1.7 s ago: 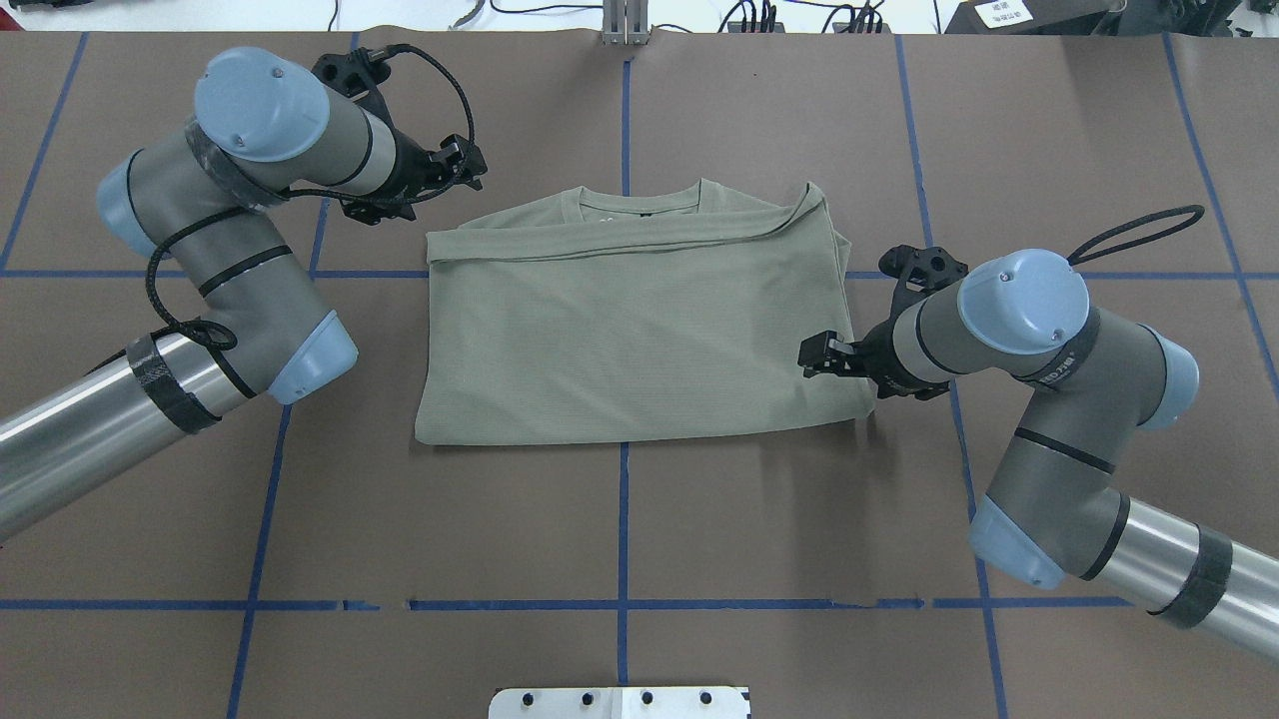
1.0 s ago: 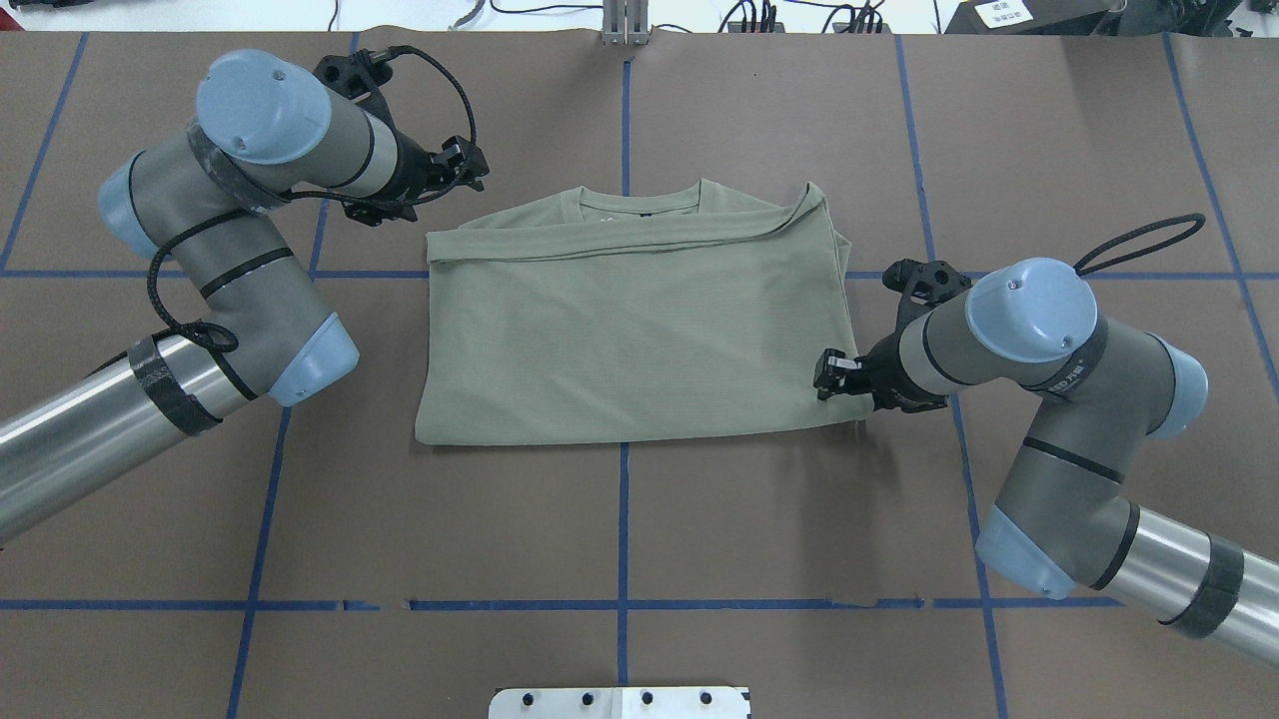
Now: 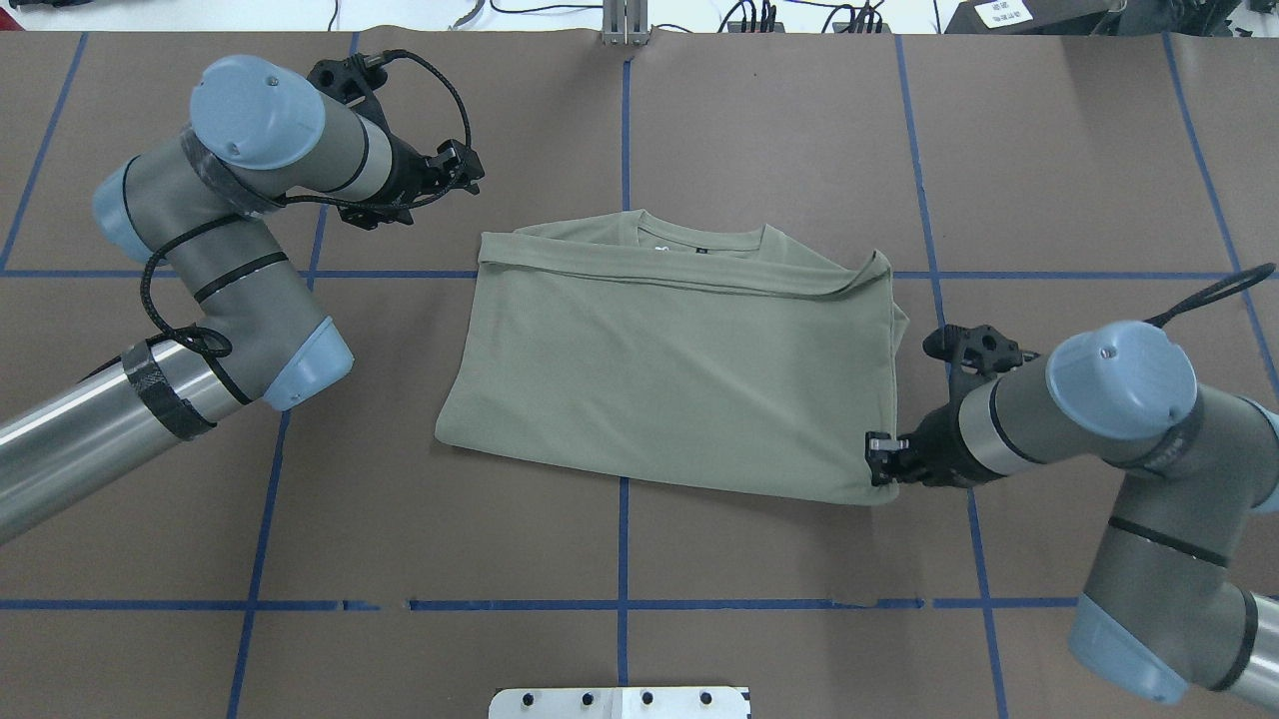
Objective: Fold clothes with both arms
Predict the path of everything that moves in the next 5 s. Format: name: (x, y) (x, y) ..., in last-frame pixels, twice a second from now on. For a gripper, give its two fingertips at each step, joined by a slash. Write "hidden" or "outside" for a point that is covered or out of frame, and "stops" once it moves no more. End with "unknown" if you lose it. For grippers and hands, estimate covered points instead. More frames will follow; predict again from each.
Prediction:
olive green T-shirt: (675, 362) (715, 433) (753, 501) stops
robot's left gripper: (412, 216)/(472, 188) (411, 213)/(472, 185) (411, 218)/(472, 190) (438, 298)/(501, 269) (484, 425)/(544, 385) (486, 478)/(546, 436) (483, 481)/(542, 442) (486, 472)/(536, 438) (488, 464)/(532, 435) (504, 451)/(519, 442) (510, 425)/(512, 424)
robot's right gripper: (875, 471)/(877, 472) (864, 671)/(867, 671) outside (825, 583)/(903, 597) (850, 417)/(923, 445) (841, 371)/(914, 399) (842, 362)/(914, 391) (851, 353)/(923, 384) (856, 345)/(927, 376) (859, 343)/(930, 374) (870, 327)/(940, 361)

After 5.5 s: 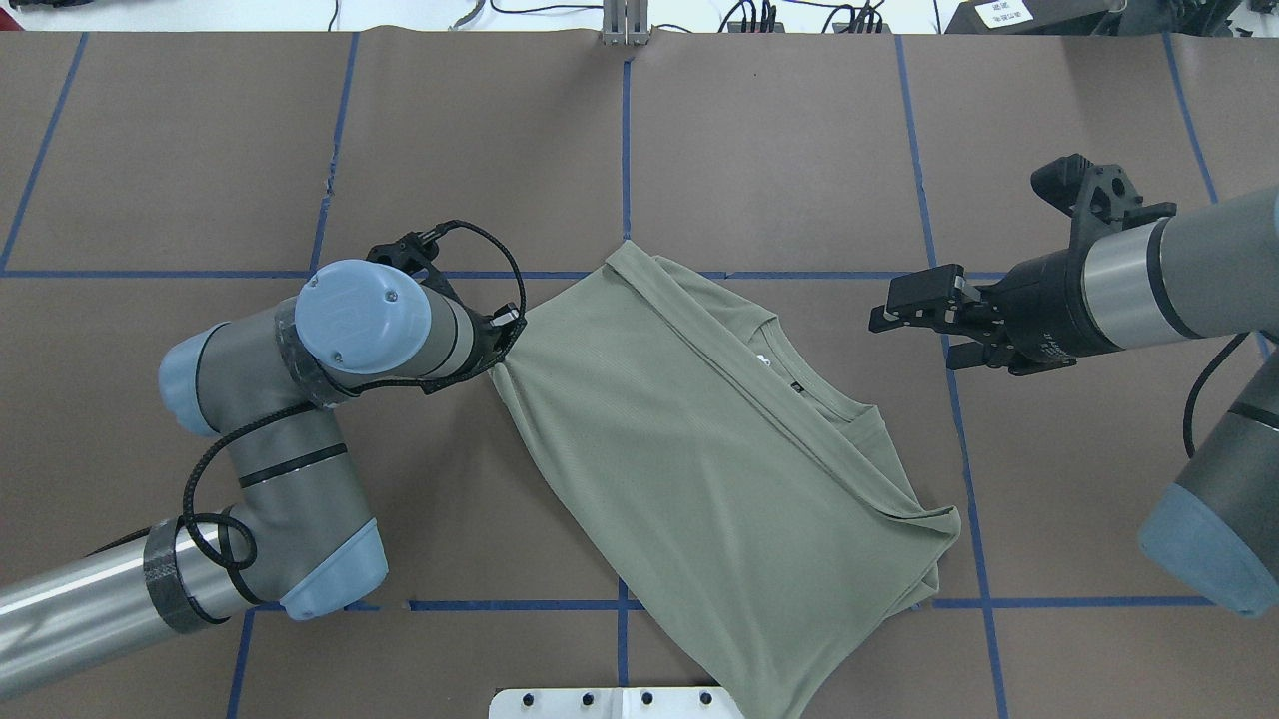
olive green T-shirt: (721, 467) (702, 432) (682, 400) (665, 374) (665, 365) (665, 356) stops
robot's left gripper: (494, 356)/(496, 355) (505, 288)/(507, 286) (518, 220)/(520, 218) (549, 170)/(551, 169) (580, 152)/(584, 151) (557, 138)/(605, 121) (508, 127)/(570, 102) (441, 172)/(509, 152) (410, 191)/(486, 175) stops
robot's right gripper: (874, 322)/(944, 356) (875, 319)/(945, 353) (876, 318)/(946, 353) (879, 317)/(950, 351) (884, 318)/(955, 352) (884, 318)/(954, 352) (858, 338)/(931, 368) (773, 379)/(853, 383) (738, 436)/(812, 419) (741, 475)/(813, 454) (753, 486)/(825, 463)

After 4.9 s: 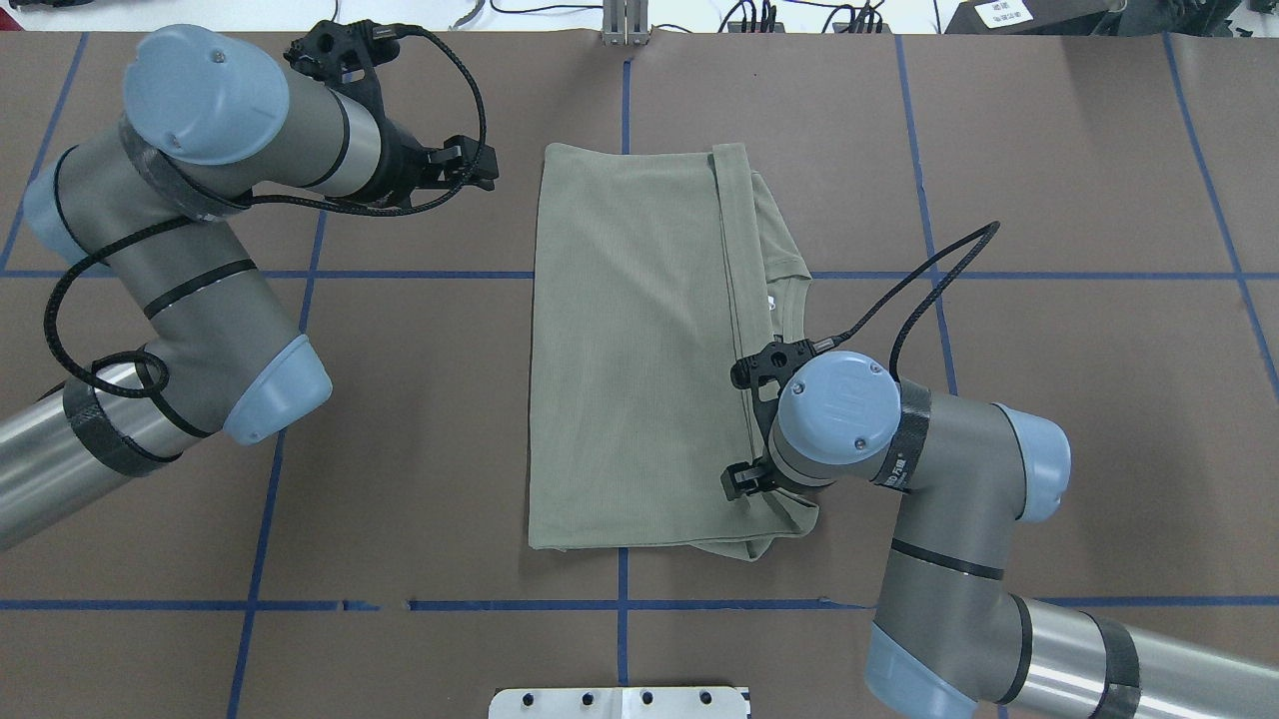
olive green T-shirt: (665, 354) (665, 354) (665, 354) (677, 358) (693, 363) (709, 369) stops
robot's left gripper: (411, 198)/(487, 181) (412, 197)/(488, 181) (417, 194)/(492, 178) (422, 192)/(497, 175) (425, 190)/(501, 173) (422, 192)/(498, 175) (423, 189)/(499, 172) (432, 181)/(509, 164) stops
robot's right gripper: (752, 485)/(823, 462) (759, 491)/(830, 468) (767, 491)/(838, 468) (803, 484)/(874, 461) (864, 475)/(937, 451) (878, 437)/(951, 412) (769, 378)/(838, 353) (771, 386)/(838, 362) (791, 407)/(859, 384) (817, 427)/(885, 403) (813, 445)/(880, 419)

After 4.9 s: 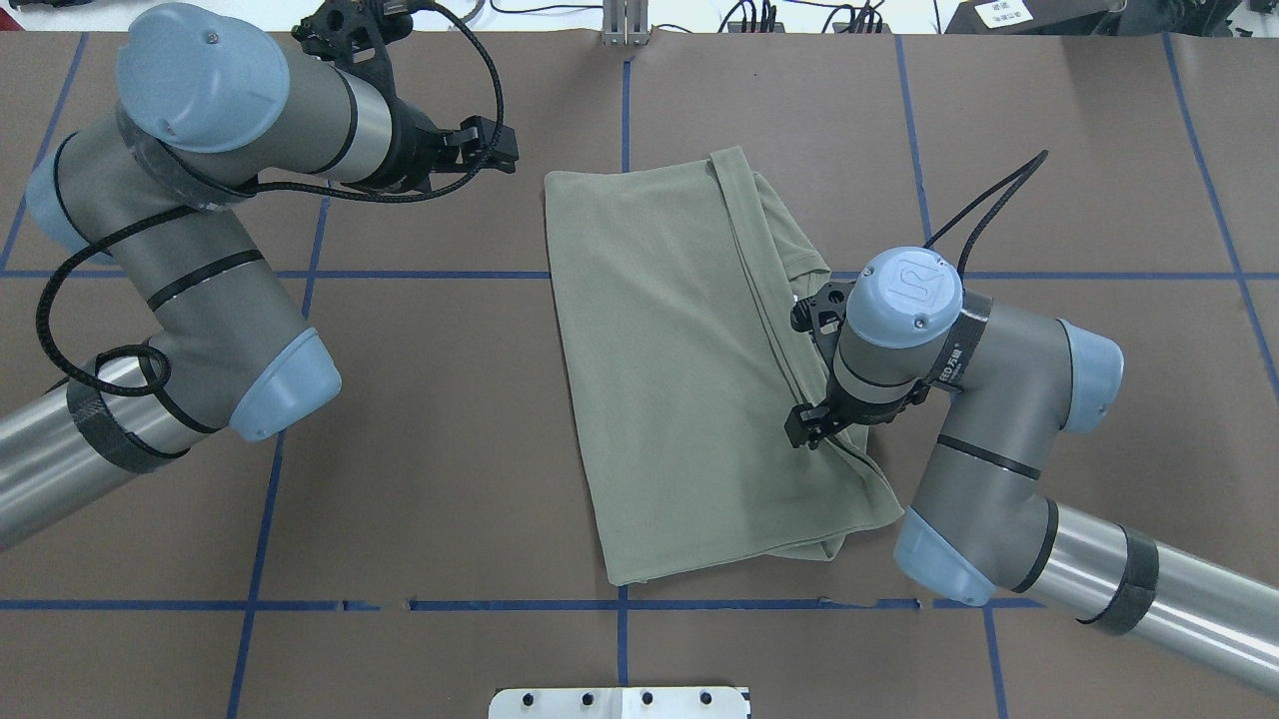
robot's right gripper: (813, 443)/(881, 418) (818, 447)/(885, 422) (837, 428)/(905, 403) (873, 402)/(940, 376) (852, 361)/(921, 338) (789, 347)/(856, 323) (787, 351)/(853, 327) (797, 344)/(863, 321) (830, 321)/(896, 298) (843, 303)/(909, 281) (783, 274)/(850, 252)

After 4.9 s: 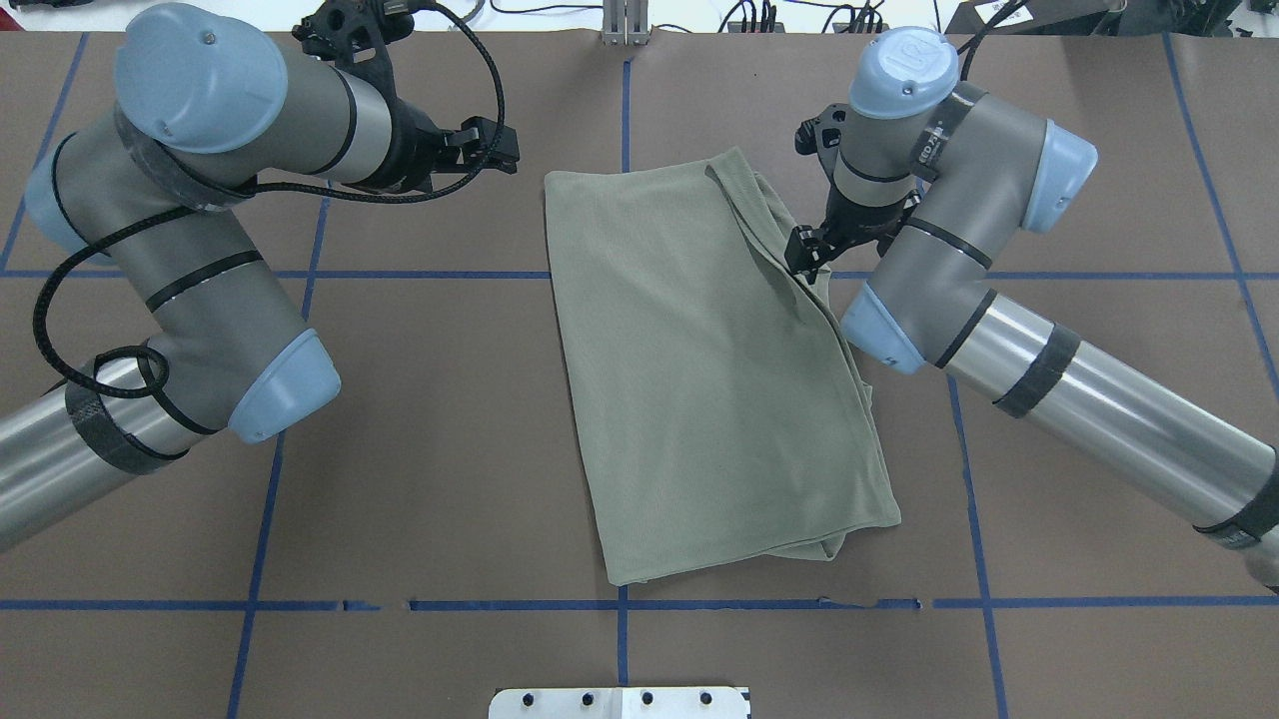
robot's left gripper: (432, 180)/(509, 163) (431, 178)/(508, 162) (432, 178)/(509, 161) (434, 178)/(511, 161) (432, 179)/(509, 162) (429, 180)/(506, 163) (428, 179)/(505, 162) (429, 180)/(506, 163) (430, 179)/(507, 162) (443, 205)/(518, 188) (527, 386)/(596, 354)
robot's right gripper: (793, 274)/(859, 252) (774, 291)/(838, 268) (787, 288)/(851, 265) (837, 262)/(899, 238) (794, 216)/(858, 193) (721, 207)/(782, 182) (721, 209)/(780, 183) (740, 201)/(800, 176) (788, 170)/(849, 147) (785, 145)/(848, 123) (783, 179)/(846, 164)

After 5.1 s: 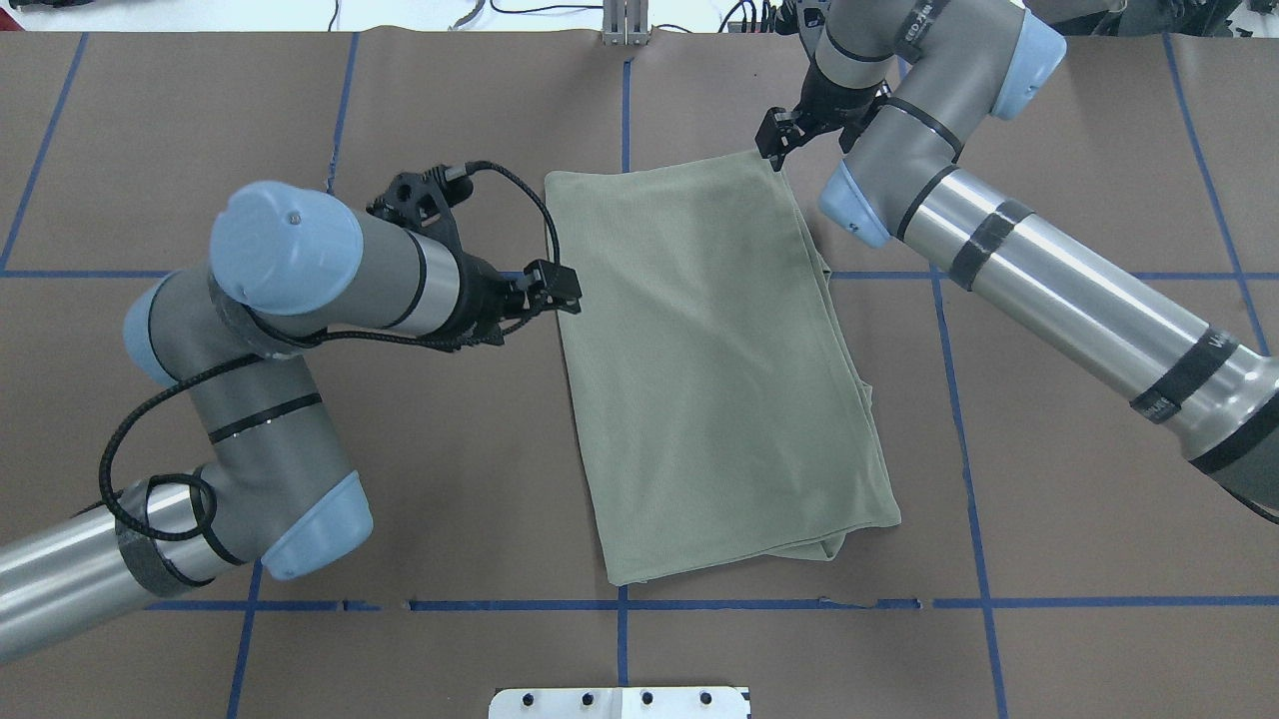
olive green T-shirt: (712, 365) (712, 365) (712, 365) (712, 365) (712, 365) (712, 365) (711, 365) (702, 365) (689, 379) stops
robot's left gripper: (535, 410)/(604, 376) (580, 544)/(648, 506) (599, 563)/(665, 523) (603, 575)/(666, 538) (608, 578)/(664, 546) (615, 575)/(658, 549) (632, 546)/(638, 543) (609, 541)/(614, 538) (580, 551)/(586, 548) stops
robot's right gripper: (785, 184)/(849, 170) (795, 202)/(860, 194) (795, 204)/(860, 197) (794, 205)/(860, 198) (793, 204)/(859, 197) (793, 203)/(859, 196) (794, 204)/(859, 197) (780, 235)/(848, 235) (746, 294)/(817, 311) (756, 396)/(825, 430) (741, 489)/(808, 533)

